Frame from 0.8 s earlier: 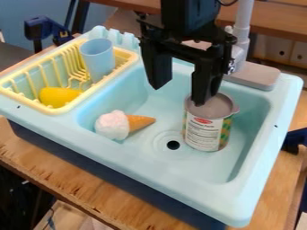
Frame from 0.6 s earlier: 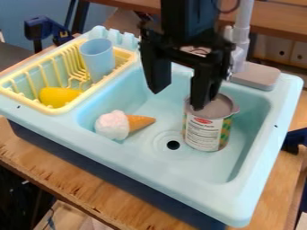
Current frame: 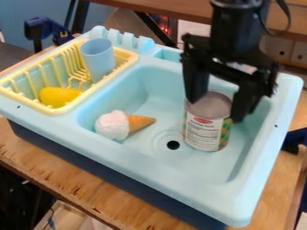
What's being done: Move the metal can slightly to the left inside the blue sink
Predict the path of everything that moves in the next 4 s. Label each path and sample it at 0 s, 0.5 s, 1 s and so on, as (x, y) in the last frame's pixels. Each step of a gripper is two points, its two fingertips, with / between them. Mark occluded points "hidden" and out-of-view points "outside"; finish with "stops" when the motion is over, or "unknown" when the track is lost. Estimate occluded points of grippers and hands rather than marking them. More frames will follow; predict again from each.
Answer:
labeled metal can: (208, 121) (208, 121) (208, 121) (208, 121) (208, 121) (196, 117) (189, 114) stops
black robot gripper: (195, 100)/(238, 119) (204, 106)/(244, 127) (210, 110)/(248, 132) (209, 110)/(244, 133) (209, 105)/(241, 128) (194, 97)/(224, 120) (185, 89)/(215, 113) (186, 84)/(218, 106) (187, 80)/(220, 102)

